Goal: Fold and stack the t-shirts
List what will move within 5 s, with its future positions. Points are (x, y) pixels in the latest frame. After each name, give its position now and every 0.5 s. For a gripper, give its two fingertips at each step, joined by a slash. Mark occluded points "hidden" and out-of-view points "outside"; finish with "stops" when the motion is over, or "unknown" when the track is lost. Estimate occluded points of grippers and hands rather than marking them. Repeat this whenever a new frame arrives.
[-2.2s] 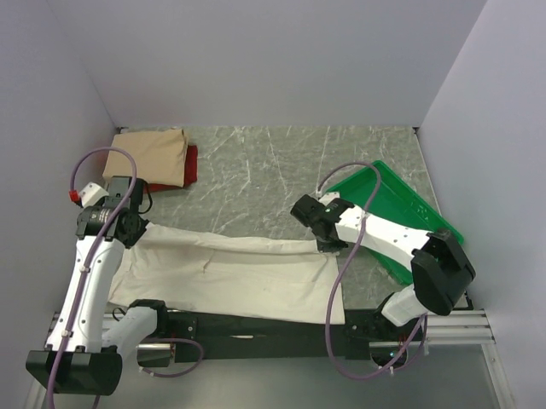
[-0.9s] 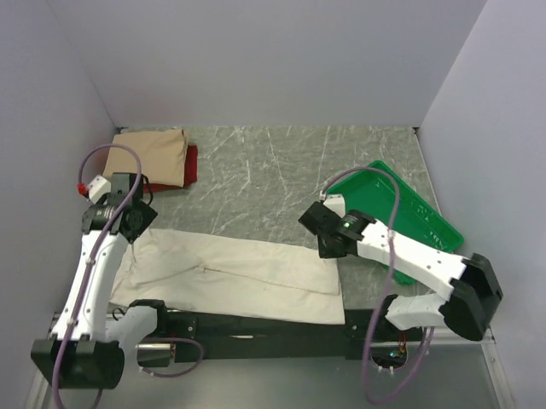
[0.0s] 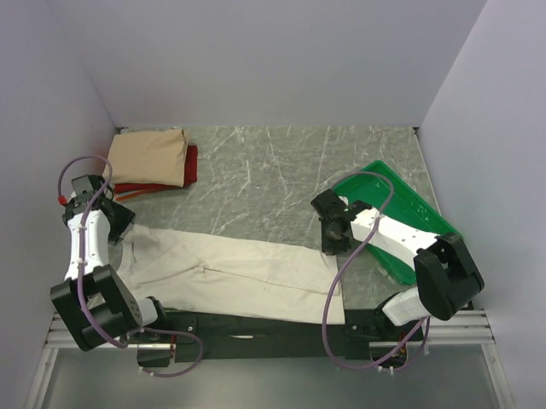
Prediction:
white t-shirt: (226, 275) (226, 275) (226, 275) (226, 274) (225, 273) (222, 268) (218, 253) (219, 244) stops
robot's left gripper: (122, 237)/(131, 223) (123, 240)/(134, 224) (129, 241)/(139, 227) (134, 238)/(138, 232) (132, 235)/(132, 235) (127, 233)/(127, 233) (123, 219)/(123, 219) (119, 217)/(126, 207) (108, 223)/(120, 203) (152, 230)/(167, 214) (163, 230)/(175, 220)
robot's right gripper: (327, 252)/(333, 252) (329, 253)/(336, 253) (330, 252)/(337, 253) (328, 253)/(332, 254) (331, 250)/(331, 250) (333, 242)/(333, 242) (325, 220)/(325, 220) (318, 204)/(318, 204) (317, 201)/(322, 201) (319, 224)/(323, 224) (319, 228)/(323, 229)

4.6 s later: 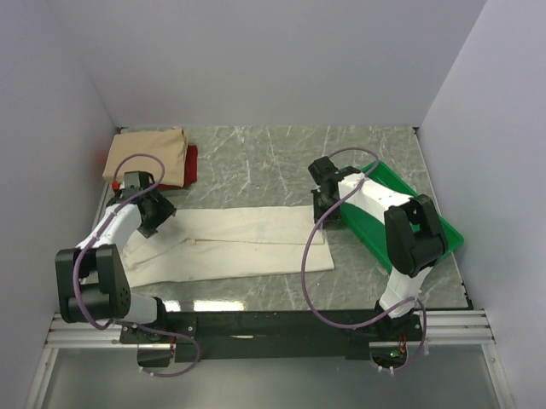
robot's left gripper: (157, 230)/(172, 215) (165, 229)/(174, 221) (171, 225)/(171, 225) (171, 228)/(171, 228) (179, 247)/(179, 247) (185, 257)/(189, 251) (189, 249)/(199, 232) (178, 247)/(188, 228) (175, 261)/(186, 242) stops

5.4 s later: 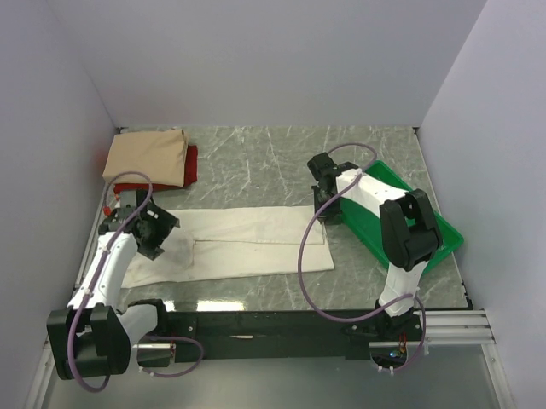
white t-shirt: (219, 244) (219, 244) (219, 244) (223, 244) (233, 249) (245, 257) (257, 266) (270, 270) (281, 262) (284, 257) (283, 255)
robot's left gripper: (163, 250)/(177, 227) (145, 246)/(157, 223) (147, 248)/(160, 226) (151, 243)/(167, 224) (162, 232)/(181, 218) (173, 227)/(194, 215) (193, 223)/(214, 213) (223, 212)/(246, 207) (246, 194)/(268, 192) (257, 184)/(280, 181) (230, 193)/(251, 184)
robot's right gripper: (322, 222)/(324, 222) (291, 203)/(293, 203) (281, 221)/(283, 221) (291, 239)/(292, 239) (303, 259)/(304, 259) (305, 281)/(306, 281) (309, 302)/(311, 302) (309, 313)/(310, 313) (306, 312)/(307, 312) (293, 281)/(295, 280) (301, 276)/(302, 275)

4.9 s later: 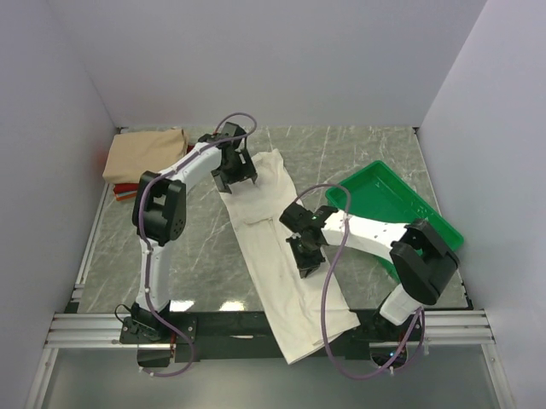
white t-shirt: (283, 256) (278, 243) (272, 229) (268, 214) stops
robot's left gripper: (233, 192)/(254, 183) (228, 190)/(247, 179) (230, 163)/(246, 150) (237, 147)/(251, 133) (232, 144)/(248, 130) (232, 194)/(257, 188) (217, 266)/(243, 258) (219, 288)/(243, 281) (229, 290)/(244, 285) (238, 295)/(243, 294) (241, 296)/(243, 296)
robot's right gripper: (302, 276)/(303, 275) (295, 276)/(297, 275) (280, 246)/(282, 245) (277, 229)/(278, 229) (278, 226)/(281, 225) (292, 274)/(295, 273) (290, 286)/(294, 284) (292, 292)/(298, 291) (291, 289)/(298, 287) (295, 290)/(295, 290) (300, 291)/(300, 291)

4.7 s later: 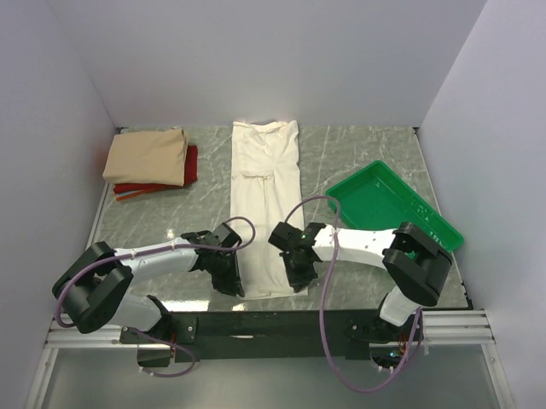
white t-shirt: (267, 210) (267, 211) (268, 212) (269, 213) (269, 213) (269, 213) (269, 213) (269, 213) (269, 213) (268, 204) (268, 195)
robot's left gripper: (240, 296)/(242, 295) (241, 296)/(243, 296) (242, 297)/(243, 296) (242, 298)/(244, 298) (222, 301)/(242, 296) (218, 302)/(236, 296) (221, 302)/(234, 298) (231, 301)/(232, 301) (230, 298)/(230, 298) (231, 279)/(231, 279) (230, 248)/(230, 248)
robot's right gripper: (296, 290)/(296, 290) (301, 292)/(301, 292) (308, 294)/(308, 294) (310, 295)/(310, 295) (309, 295)/(316, 294) (313, 290)/(319, 290) (312, 297)/(318, 297) (313, 298)/(313, 298) (314, 294)/(314, 294) (309, 272)/(309, 272) (304, 246)/(304, 246)

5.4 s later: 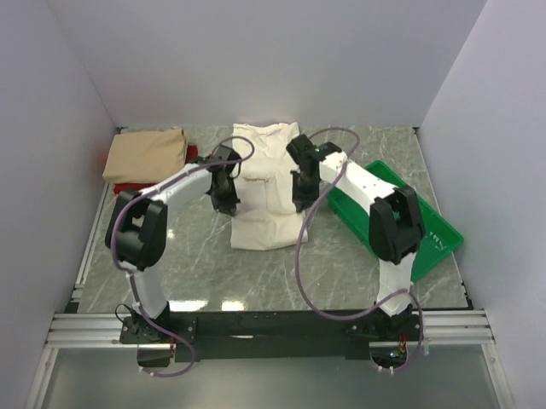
robot's left gripper: (233, 214)/(233, 214) (230, 186)/(230, 186) (223, 185)/(237, 179) (216, 174)/(235, 165) (217, 217)/(235, 210) (221, 227)/(237, 221) (220, 228)/(234, 223) (225, 228)/(233, 224) (232, 228)/(234, 227) (231, 224)/(231, 224) (224, 223)/(224, 223)
robot's right gripper: (299, 211)/(299, 211) (301, 181)/(301, 181) (294, 175)/(301, 176) (295, 178)/(302, 179) (300, 216)/(306, 217) (302, 221)/(308, 222) (303, 228)/(305, 229) (303, 228)/(303, 228) (303, 228)/(303, 228) (306, 225)/(306, 225) (306, 225)/(306, 225)

